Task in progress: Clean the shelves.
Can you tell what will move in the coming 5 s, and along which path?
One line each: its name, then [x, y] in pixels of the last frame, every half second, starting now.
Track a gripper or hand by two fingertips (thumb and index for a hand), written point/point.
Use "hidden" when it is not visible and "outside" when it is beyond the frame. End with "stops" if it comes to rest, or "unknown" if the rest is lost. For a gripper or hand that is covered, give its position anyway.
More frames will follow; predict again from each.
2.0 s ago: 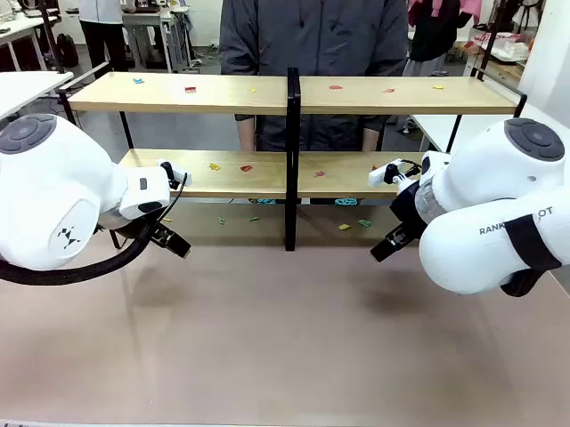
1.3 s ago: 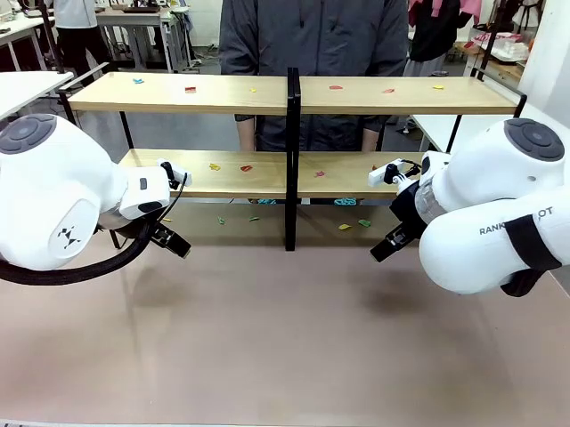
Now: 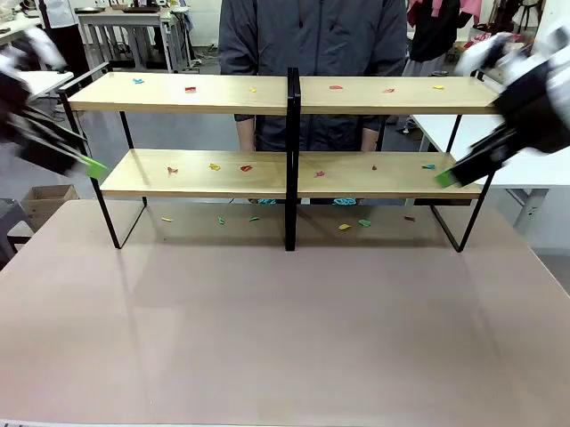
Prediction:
turquoise chenille duster: [264, 196] [262, 195] [260, 195] [270, 138] [296, 4] [248, 2] [205, 3] [194, 21] [204, 34] [206, 34] [206, 27]
hand on the left: [258, 182]/[253, 192] [256, 182]/[250, 192] [253, 181]/[247, 192] [262, 125]/[261, 136] [283, 2]/[297, 11] [248, 0]/[239, 0] [239, 7]/[224, 9] [238, 9]/[226, 18] [243, 14]/[234, 27] [244, 12]/[235, 25] [245, 6]/[235, 18]
robot's left gripper: [97, 171]/[79, 143] outside outside outside stops
robot's right gripper: [475, 153]/[443, 179] [550, 102]/[514, 135] [542, 107]/[507, 139] [538, 112]/[504, 143] [539, 108]/[506, 140] [537, 90]/[504, 123] [549, 69]/[511, 96] outside/[536, 97] outside/[557, 94] outside/[557, 93] outside/[553, 86]

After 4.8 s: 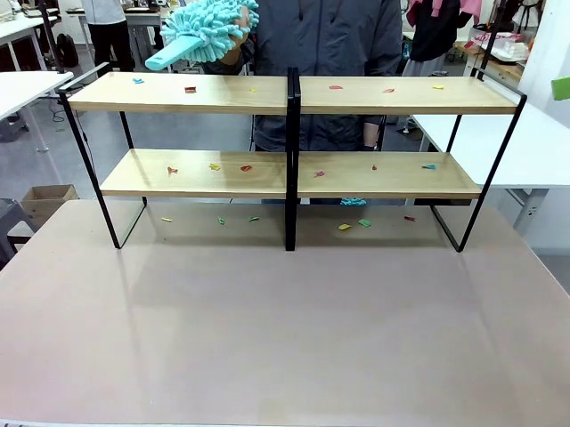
turquoise chenille duster: [206, 31] [206, 21] [208, 20] [208, 21] [209, 24] [212, 27] [214, 28] [215, 27] [216, 22] hidden hidden
hand on the left: [245, 8]/[235, 21] [246, 2]/[236, 12] [248, 1]/[237, 10] [248, 1]/[238, 11] [248, 2]/[238, 13] [250, 3]/[240, 16] [252, 3]/[242, 18] [254, 3]/[243, 17] [259, 2]/[248, 14] [264, 52]/[255, 64] [269, 135]/[263, 149]
hand on the right: [362, 180]/[366, 192] [362, 180]/[366, 192] [362, 180]/[366, 192] [362, 180]/[366, 192] [362, 180]/[366, 192] [362, 180]/[367, 193] [363, 181]/[367, 193] [363, 181]/[368, 193] [367, 182]/[372, 194] [366, 186]/[370, 197] [361, 192]/[364, 201]
robot's left gripper: outside outside outside [22, 47]/[19, 48] [117, 12]/[105, 44] [164, 23]/[156, 71] [198, 8]/[192, 66] [202, 15]/[197, 56] [203, 34]/[201, 44] [156, 28]/[156, 36] outside

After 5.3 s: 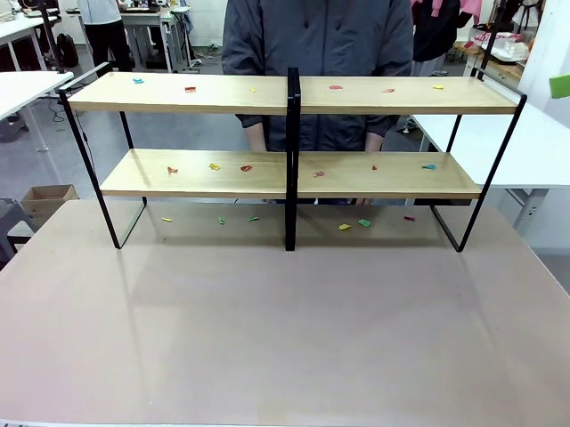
turquoise chenille duster: hidden hidden hidden [27, 39] [28, 91] [31, 176] [60, 195] [89, 213] [132, 213] [196, 186] [207, 183]
turquoise chenille duster: hidden hidden hidden [303, 185] [313, 137] [331, 57] [298, 55] [265, 52] [225, 49] [176, 45] [156, 43]
hand on the left: [272, 185]/[268, 200] [253, 192]/[248, 202] [265, 191]/[261, 202] [278, 168]/[273, 180] [291, 119]/[287, 129] [300, 61]/[297, 68] [281, 41]/[281, 49] [261, 22]/[265, 30] [234, 11]/[240, 20] [196, 11]/[203, 22] [177, 12]/[184, 23]
hand on the right: [358, 196]/[361, 204] [369, 196]/[373, 204] [367, 195]/[370, 204] [371, 184]/[373, 195] [376, 175]/[378, 187] [379, 173]/[381, 185] [381, 174]/[383, 187] [384, 176]/[385, 188] [384, 178]/[386, 190] stops
robot's left gripper: outside outside outside outside outside outside outside outside [87, 227]/[85, 228] [177, 211]/[172, 213] [199, 220]/[194, 220]

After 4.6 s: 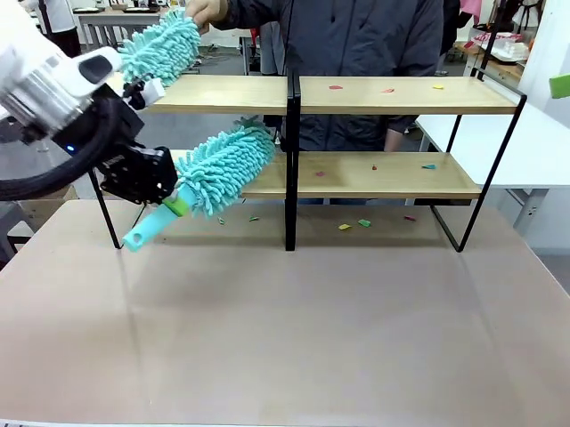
turquoise chenille duster: [208, 181] [207, 184] [205, 187] [165, 183] [109, 173] [90, 176] [82, 187] [74, 198] [51, 154] [16, 53] [12, 40]
turquoise chenille duster: [166, 44] [154, 43] [142, 41] [131, 28] [154, 13] [199, 16] hidden hidden hidden [270, 193] [285, 177]
hand on the left: [188, 12]/[195, 22] [174, 12]/[181, 23] [160, 13]/[167, 24] [156, 9]/[162, 20] [167, 4]/[169, 16] [187, 30]/[187, 42] [214, 92]/[212, 104] [240, 153]/[238, 165] [256, 186]/[253, 198] [262, 176]/[257, 188] [272, 151]/[267, 163]
hand on the right: [382, 181]/[384, 193] [381, 181]/[382, 193] [379, 181]/[381, 194] [379, 181]/[380, 194] [377, 182]/[379, 195] [375, 185]/[377, 197] [373, 188]/[375, 199] [371, 192]/[373, 202] [369, 194]/[372, 203] [370, 188]/[372, 199] [374, 179]/[376, 191]
robot's left gripper: [184, 211]/[179, 212] [202, 219]/[196, 219] [198, 224]/[192, 225] [153, 219]/[146, 220] [89, 205]/[81, 206] [88, 208]/[80, 209] [107, 192]/[99, 192] [49, 250]/[44, 248] outside outside outside

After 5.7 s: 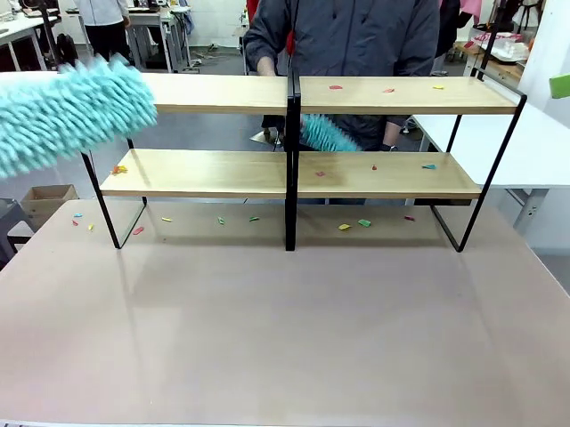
turquoise chenille duster: [31, 130] [76, 173] [110, 184] [96, 177] [64, 185] [65, 187] [74, 187] [47, 158] [28, 93] [14, 20] [9, 7]
turquoise chenille duster: [317, 126] [342, 27] [305, 47] [335, 55] [387, 58] [426, 59] [463, 60] [463, 57] [455, 43] [447, 25] [460, 26]
orange paper scrap: [115, 170] hidden hidden hidden [118, 233] stops
yellow paper scrap: [122, 169] hidden hidden hidden [146, 217] stops
pinkish-red paper scrap: [336, 87] [336, 87] [336, 87] [336, 87] hidden hidden hidden [467, 215] stops
yellow paper scrap: [438, 87] [438, 87] [438, 87] [438, 87] [438, 87] [455, 105] [475, 126] [461, 164] [457, 172] stops
hand on the left: [279, 83]/[274, 92] [307, 37]/[303, 51] [292, 31]/[287, 46] [338, 22]/[330, 34] [372, 30]/[367, 43] [401, 34]/[398, 47] [429, 38]/[428, 50] [423, 35]/[422, 48] [413, 26]/[413, 39] [404, 15]/[405, 28] [410, 20]/[413, 31]
hand on the right: [379, 175]/[381, 188] [381, 174]/[383, 187] [380, 175]/[382, 188] [382, 175]/[384, 187] [386, 174]/[388, 186] [389, 172]/[391, 185] stops
robot's left gripper: outside [3, 200]/outside [69, 206]/[64, 206] [71, 199]/[65, 199] [20, 209]/[12, 209] [38, 213]/[30, 213] [29, 212]/[23, 212] outside outside outside outside

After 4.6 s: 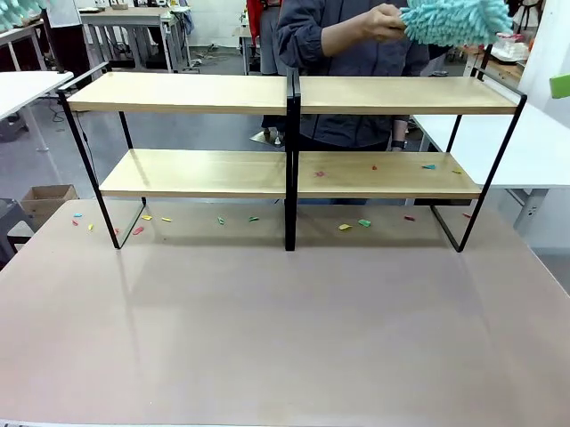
turquoise chenille duster: [11, 5] [9, 7] [53, 109] [70, 220] [135, 281] [213, 274] [226, 265] [280, 243] [301, 218] [313, 199] [321, 203]
turquoise chenille duster: [445, 21] [463, 28] [422, 66] [345, 140] [288, 189] [273, 194] hidden [281, 145] hidden hidden hidden
hand on the left: [403, 13]/[403, 26] [411, 22]/[416, 33] [372, 61]/[378, 69] [310, 119]/[309, 129] [268, 167]/[265, 179] [258, 189]/[258, 201] [262, 178]/[261, 189] [278, 148]/[274, 157] outside outside outside
hand on the right: [390, 170]/[392, 182] [388, 170]/[390, 182] [388, 170]/[390, 182] [381, 177]/[383, 189] [373, 186]/[375, 197] [368, 193]/[370, 203] [370, 189]/[372, 199] [375, 177]/[377, 190] [379, 174]/[380, 187] [382, 173]/[384, 185] [387, 171]/[388, 183]
robot's left gripper: outside outside outside outside outside [164, 293]/[163, 291] [175, 281]/[173, 280] [282, 263]/[275, 262] [275, 271]/[267, 270] [321, 227]/[313, 230] [332, 236]/[324, 238]

